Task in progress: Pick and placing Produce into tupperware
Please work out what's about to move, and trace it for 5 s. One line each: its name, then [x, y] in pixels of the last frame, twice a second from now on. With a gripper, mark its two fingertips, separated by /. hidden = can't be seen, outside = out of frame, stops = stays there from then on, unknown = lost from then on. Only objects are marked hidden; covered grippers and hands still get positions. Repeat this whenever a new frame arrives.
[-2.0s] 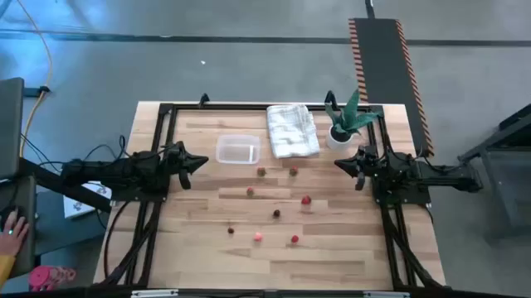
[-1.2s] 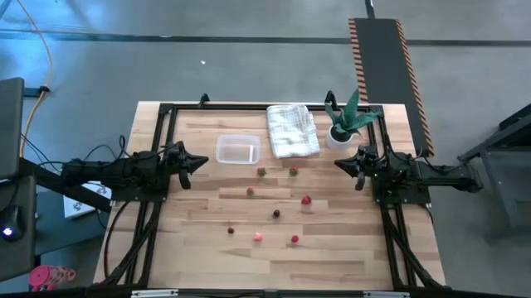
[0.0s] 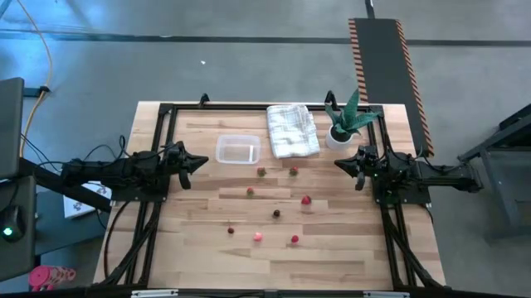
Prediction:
robot's right gripper: [334, 162]/[334, 162] [334, 162]/[334, 162] [337, 154]/[337, 154] [339, 149]/[339, 149] [329, 177]/[329, 177] [329, 192]/[330, 189] [315, 194]/[315, 185] [314, 197]/[313, 189] [314, 202]/[313, 193] [313, 203]/[312, 194] [311, 199]/[311, 197]

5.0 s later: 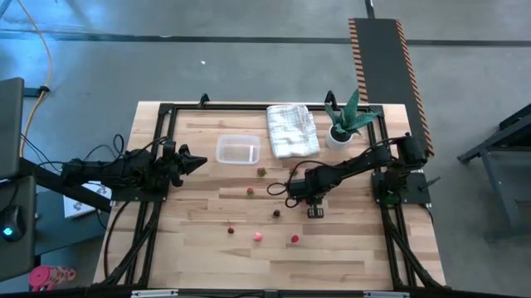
large red strawberry: [305, 199] hidden [284, 156] [279, 152] [276, 145] [278, 139] [279, 132] [277, 140] stops
robot's left gripper: [208, 160]/[208, 160] [208, 156]/[208, 156] [209, 150]/[209, 150] [230, 151]/[231, 154] [262, 154]/[264, 164] [273, 140]/[278, 151] [274, 141]/[279, 152] [274, 138]/[280, 148] [274, 137]/[280, 147] [276, 141]/[279, 147] [278, 144]/[278, 144]
robot's right gripper: [311, 199]/[311, 197] [302, 188]/[302, 188] [288, 166]/[288, 166] [283, 158]/[283, 158] [281, 141]/[281, 141] [282, 138]/[282, 138] [281, 138]/[281, 138] [279, 147]/[279, 147] stops

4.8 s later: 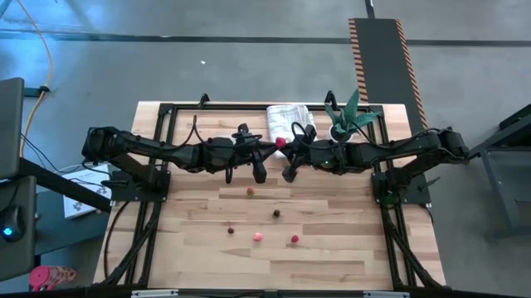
large red strawberry: [280, 142] [279, 142] [279, 141] [278, 140] [298, 174] [363, 191] [363, 198] [363, 200] hidden hidden hidden
strawberry with green leaves: hidden hidden hidden hidden [239, 173] [221, 167] stops
robot's left gripper: [278, 143]/[278, 145] [278, 144]/[278, 144] [278, 144]/[278, 144] [277, 143]/[277, 143] [256, 132]/[256, 132] [254, 134]/[254, 134] [254, 137]/[255, 138] [248, 141]/[251, 146] [247, 143]/[251, 149] [248, 146]/[252, 151] [250, 146]/[253, 152]
robot's right gripper: [276, 146]/[276, 146] [276, 147]/[276, 147] [274, 152]/[276, 148] [273, 155]/[278, 145] [273, 155]/[278, 145] [286, 163]/[291, 154] [297, 167]/[304, 160] [306, 172]/[312, 165] [326, 191]/[335, 186] [359, 209]/[369, 203] [366, 215]/[375, 211]

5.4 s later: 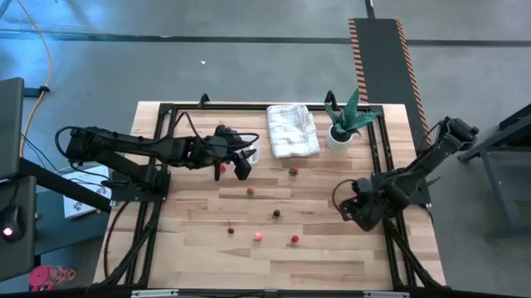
strawberry with green leaves: [293, 171] [293, 171] [293, 171] hidden hidden hidden hidden hidden [285, 172] hidden [276, 173]
robot's left gripper: [252, 144]/[256, 150] [252, 145]/[256, 151] [251, 148]/[255, 154] [252, 148]/[255, 154] [252, 149]/[255, 155] [252, 150]/[255, 156] [252, 150]/[255, 156] [239, 143]/[243, 148] [223, 134]/[228, 140] [205, 152]/[210, 157] [212, 163]/[217, 166]
robot's right gripper: [346, 209]/[353, 207] [305, 188]/[310, 185] [282, 187]/[288, 186] [288, 182]/[294, 182] [288, 176]/[294, 176] [286, 178]/[291, 179] [286, 179]/[286, 179] [278, 170]/[278, 170] [278, 164]/[278, 164] [276, 175]/[276, 175] [282, 166]/[282, 166]

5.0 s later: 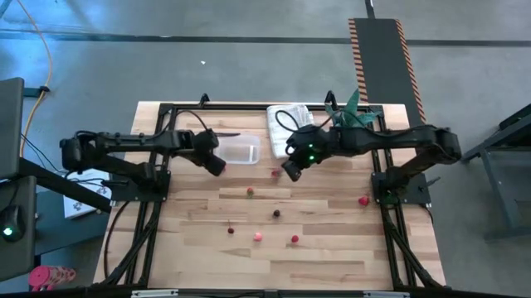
strawberry with green leaves: [222, 168] [222, 168] hidden hidden hidden [221, 172] [228, 163] [234, 151] hidden hidden hidden
robot's left gripper: [212, 163]/[217, 166] [211, 161]/[215, 164] [216, 162]/[220, 165] [219, 162]/[224, 164] [223, 164]/[224, 164] [225, 165]/[225, 165] [230, 149]/[230, 149] [237, 143]/[237, 143] [244, 134]/[244, 134] [244, 138]/[245, 139] [232, 130]/[236, 133]

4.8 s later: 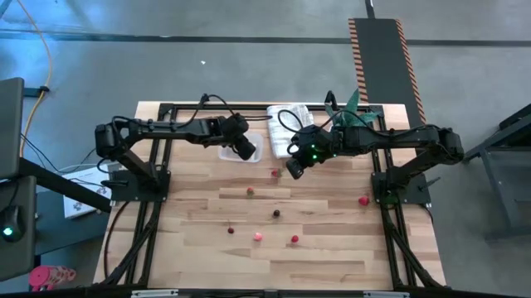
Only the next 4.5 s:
robot's left gripper: [242, 136]/[246, 140] [218, 133]/[218, 133] [211, 143]/[211, 143] [216, 147]/[216, 147] [224, 154]/[224, 154] [227, 158]/[227, 158] [230, 175]/[232, 178] [221, 201]/[228, 210] [227, 218]/[236, 222] [225, 222]/[234, 225]
robot's right gripper: [287, 163]/[287, 163] [287, 163]/[287, 163] [287, 166]/[287, 166] [287, 166]/[287, 166] [287, 166]/[287, 166] [288, 170]/[288, 170] [289, 171]/[289, 171] [289, 172]/[289, 172] [291, 175]/[291, 175] [296, 172]/[296, 171]

